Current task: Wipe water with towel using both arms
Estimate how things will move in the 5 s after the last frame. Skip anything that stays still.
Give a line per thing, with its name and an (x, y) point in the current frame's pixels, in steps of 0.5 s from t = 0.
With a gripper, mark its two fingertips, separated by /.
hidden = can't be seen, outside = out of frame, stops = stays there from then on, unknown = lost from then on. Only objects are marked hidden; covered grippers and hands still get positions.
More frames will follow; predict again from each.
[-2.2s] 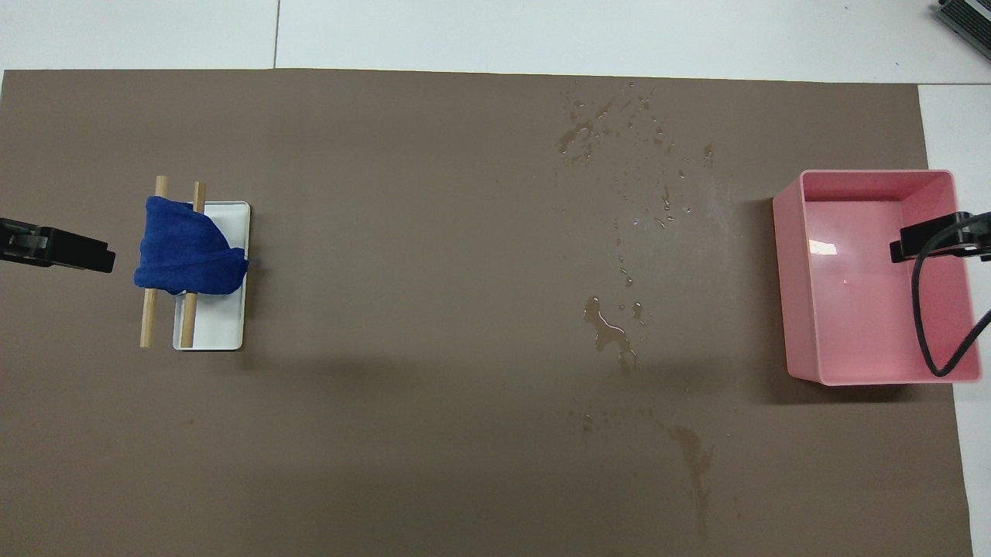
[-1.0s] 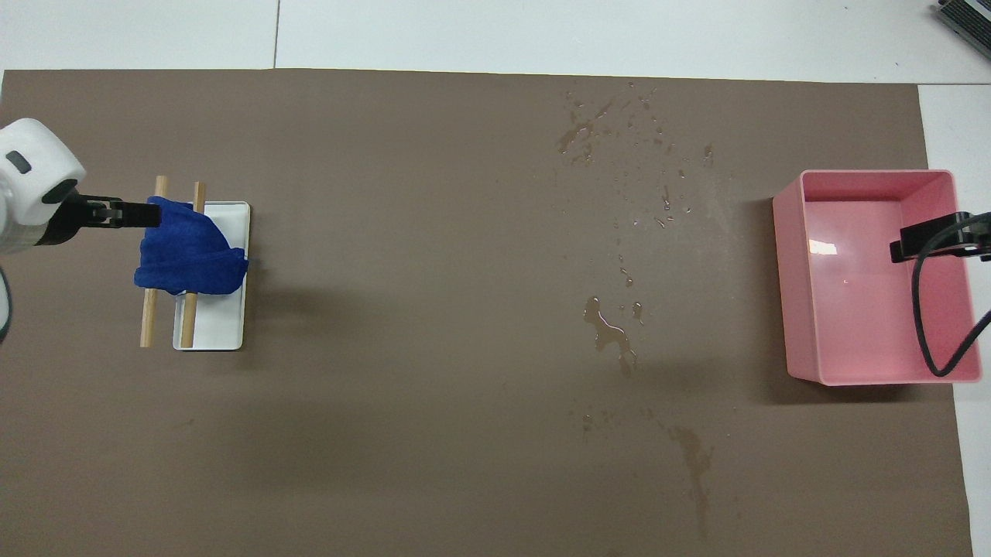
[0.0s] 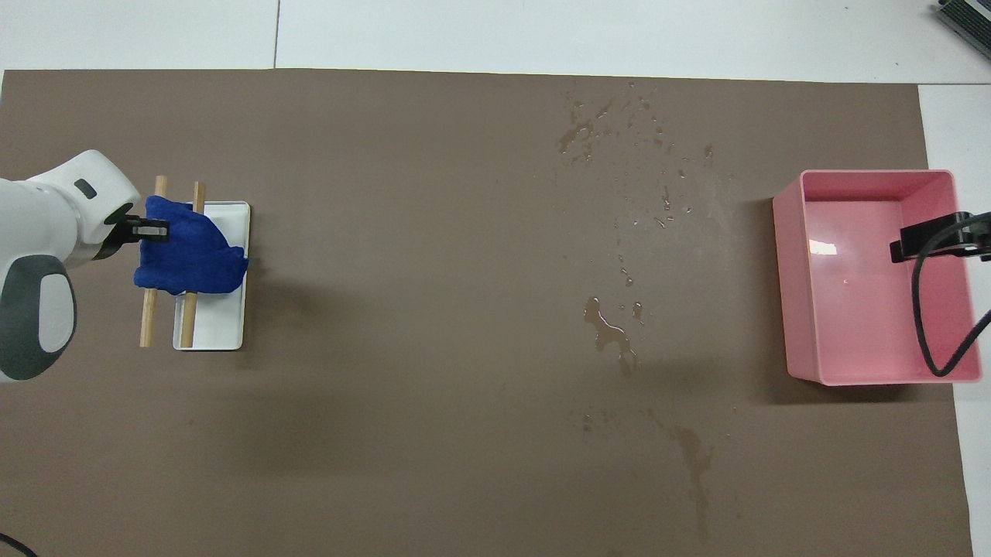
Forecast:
blue towel: (186, 251) (186, 249) (197, 225) (350, 211) (505, 230) (573, 263) (632, 297) (621, 285) (621, 283) (621, 283) (619, 312)
robot's left gripper: (152, 225)/(143, 224) (148, 224)/(147, 224) (168, 195)/(167, 196) (309, 171)/(309, 172) (473, 194)/(474, 195) (568, 232)/(568, 234) (633, 256)/(634, 258) (632, 231)/(633, 233) (630, 241)/(631, 243) (631, 244)/(631, 246) (614, 217)/(626, 265)
robot's right gripper: (981, 251)/(897, 253) (981, 251)/(897, 253) (981, 251)/(897, 253) (938, 261)/(862, 255) (807, 283)/(755, 242) (672, 273)/(658, 195) (624, 272)/(625, 191) (602, 305)/(598, 226) (593, 298)/(589, 241) (589, 276)/(586, 262) (594, 293)/(590, 282)

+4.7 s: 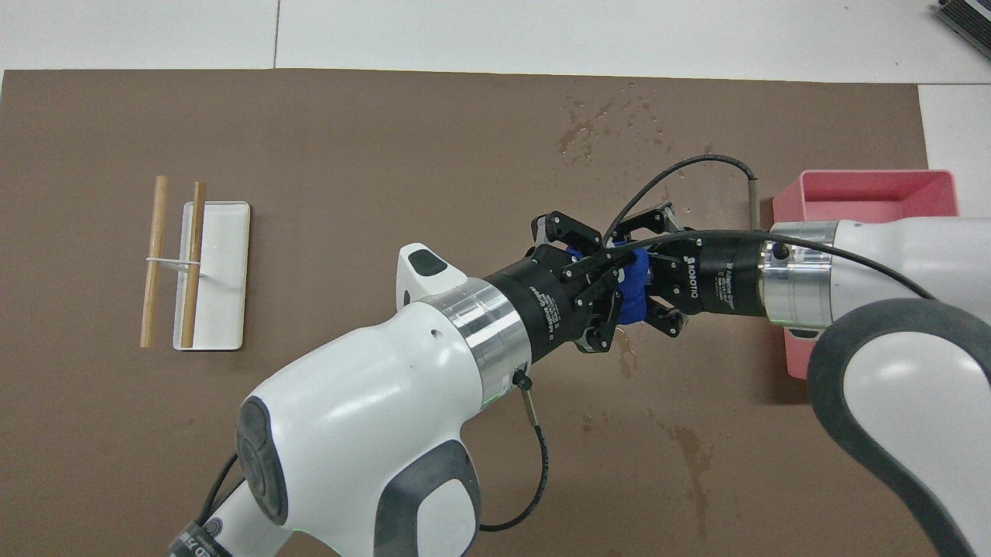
blue towel: (621, 285) (619, 325) (651, 336) (631, 342) (615, 342) (606, 320) (598, 282) (611, 251) (630, 253) (633, 306) (605, 333)
robot's left gripper: (630, 244)/(631, 247) (592, 205)/(597, 275) (425, 176)/(391, 243) (256, 211)/(183, 226) (136, 251)/(52, 243) (134, 252)/(50, 243) (107, 265)/(22, 253) (115, 275)/(32, 262) (103, 274)/(17, 264) stops
robot's right gripper: (589, 277)/(587, 264) (608, 310)/(601, 301) (639, 332)/(629, 330) (614, 354)/(605, 354) (615, 342)/(606, 342) (608, 315)/(599, 315) (595, 274)/(586, 275) (634, 235)/(625, 238) (639, 251)/(631, 253) (638, 311)/(629, 312) (614, 343)/(606, 343)

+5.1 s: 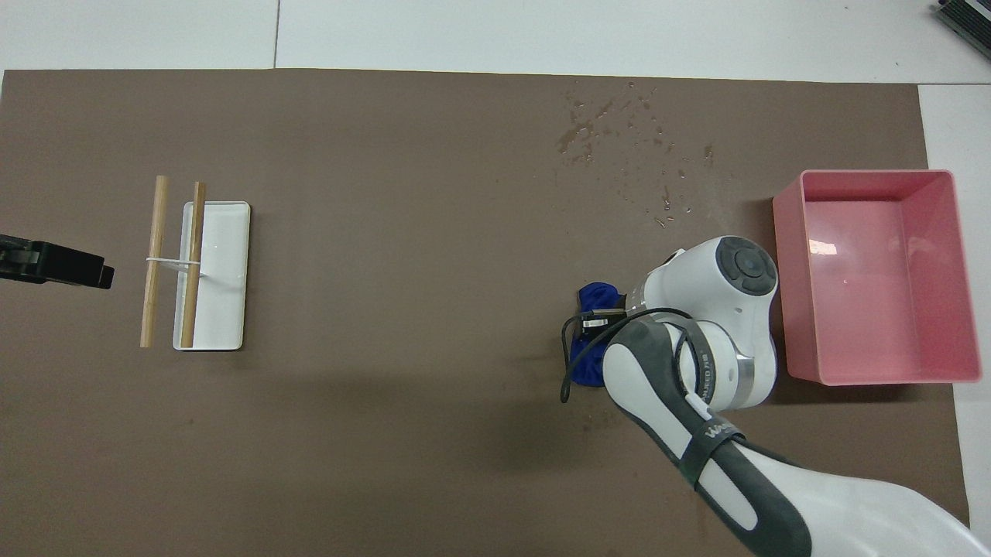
blue towel: (599, 336) (582, 288) (634, 223) (746, 226) (871, 235) (875, 258) (858, 278) (853, 288) stops
robot's left gripper: (103, 276)/(16, 266) (103, 276)/(16, 266) (103, 276)/(16, 267) (103, 276)/(16, 266) (95, 253)/(7, 244) (95, 253)/(8, 245) (99, 253)/(13, 244) (111, 256)/(26, 247) (116, 269)/(32, 260) stops
robot's right gripper: (603, 338)/(594, 338) (583, 289)/(574, 289) (637, 224)/(629, 227) (727, 215)/(717, 219) (885, 231)/(875, 237) (883, 257)/(874, 263) (881, 262)/(860, 277) (965, 225)/(902, 265) (934, 270)/(850, 299) (923, 242)/(841, 270) (901, 244)/(820, 270)

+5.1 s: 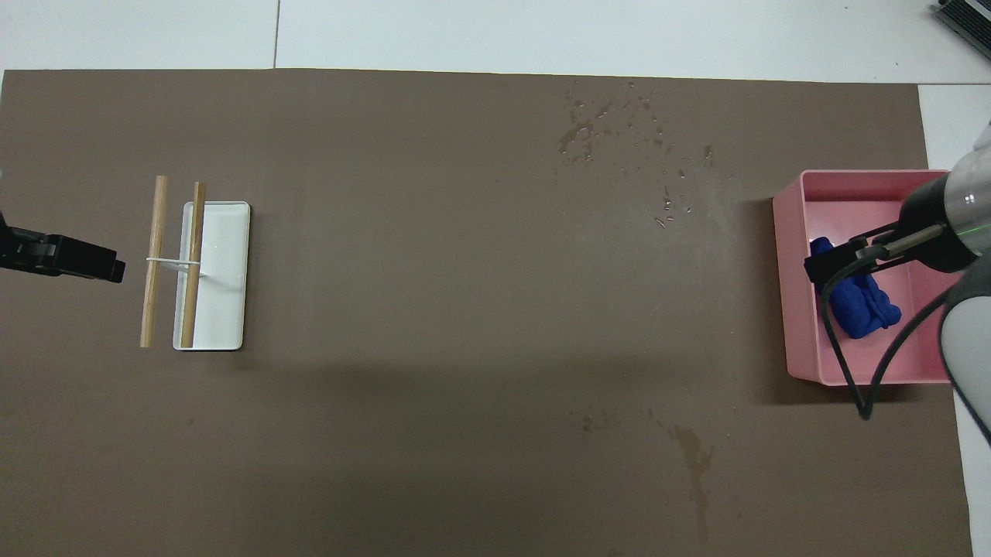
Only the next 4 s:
robot's right gripper: (894, 244)/(814, 271) (895, 233)/(813, 258) (912, 237)/(827, 249) (907, 237)/(821, 247) (902, 237)/(815, 249) (919, 238)/(833, 247) (982, 244)/(895, 251) (966, 243)/(883, 251) (971, 244)/(888, 250)

